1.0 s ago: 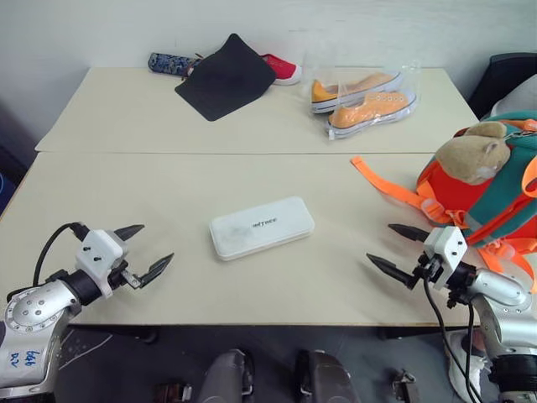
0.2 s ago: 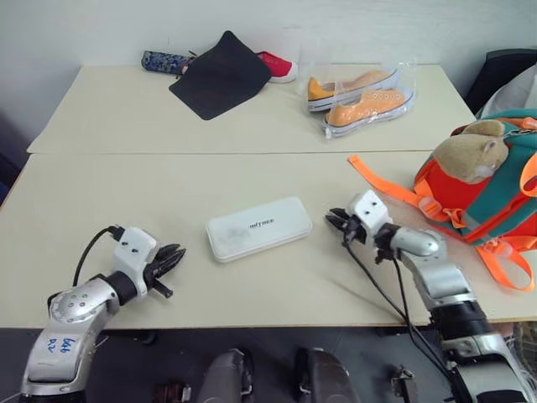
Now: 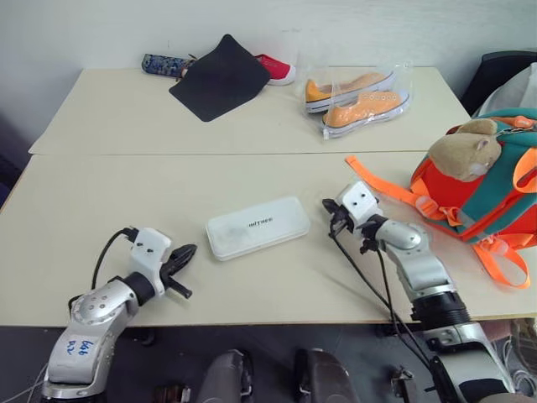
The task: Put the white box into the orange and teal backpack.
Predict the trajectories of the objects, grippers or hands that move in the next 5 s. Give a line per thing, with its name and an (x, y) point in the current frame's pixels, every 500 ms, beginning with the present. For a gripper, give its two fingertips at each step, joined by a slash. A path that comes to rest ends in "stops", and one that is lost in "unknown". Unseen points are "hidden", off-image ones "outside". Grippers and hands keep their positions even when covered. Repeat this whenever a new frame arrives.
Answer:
white box: (259, 228) (259, 228) (265, 226) (266, 234) (272, 246) (286, 256) (294, 261) (288, 259) (283, 240) (274, 213) (269, 189)
tan plush keychain: (470, 154) (470, 154) (470, 154) (470, 154) (470, 154) (473, 156) (472, 156) (476, 158) (481, 160) (473, 152) (463, 142)
left gripper: (196, 245)/(197, 248) (206, 235)/(208, 238) (211, 238)/(212, 241) (212, 238)/(213, 241) (216, 242)/(216, 246) (218, 250)/(216, 252) (240, 248)/(233, 254) (271, 249)/(263, 256) (270, 241)/(265, 246) (260, 222)/(256, 227) (253, 203)/(250, 209)
right gripper: (322, 202)/(324, 200) (301, 211)/(302, 207) (320, 205)/(321, 202) (319, 225)/(319, 222) (326, 246)/(326, 243) (347, 251)/(348, 248) (354, 258)/(355, 256) (341, 259)/(342, 256) (369, 270)/(377, 261) (408, 251)/(426, 239) (431, 210)/(451, 201)

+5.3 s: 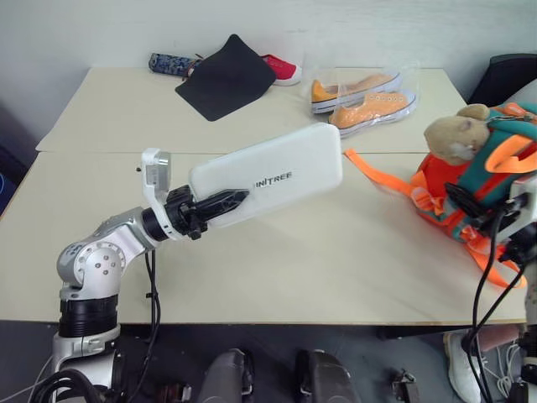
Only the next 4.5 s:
white box: (266, 175) (267, 174) (278, 174) (289, 175) hidden hidden hidden hidden hidden hidden
orange and teal backpack: (493, 175) (456, 181) (423, 191) (389, 201) (388, 196) (383, 192) (384, 196) (384, 191) (377, 186) (377, 187)
tan plush keychain: (457, 136) (410, 158) (373, 185) (336, 212) (326, 199) (326, 198) (325, 201) (328, 196) (266, 154) (269, 193)
left gripper: (249, 192)/(246, 198) (250, 190)/(247, 191) (259, 190)/(256, 185) (268, 190)/(265, 178) (375, 174)/(376, 161) (304, 179)/(305, 134) (326, 215)/(321, 157) (322, 201)/(316, 181) (256, 149)/(252, 140) (265, 194)/(261, 186)
right gripper: (446, 186)/(467, 178) (408, 208)/(426, 194) (385, 233)/(399, 217) (362, 259)/(373, 239) (352, 249)/(363, 231) (349, 240)/(361, 222) (347, 243)/(359, 224) (344, 234)/(356, 217) (355, 225)/(367, 210) (361, 221)/(374, 208)

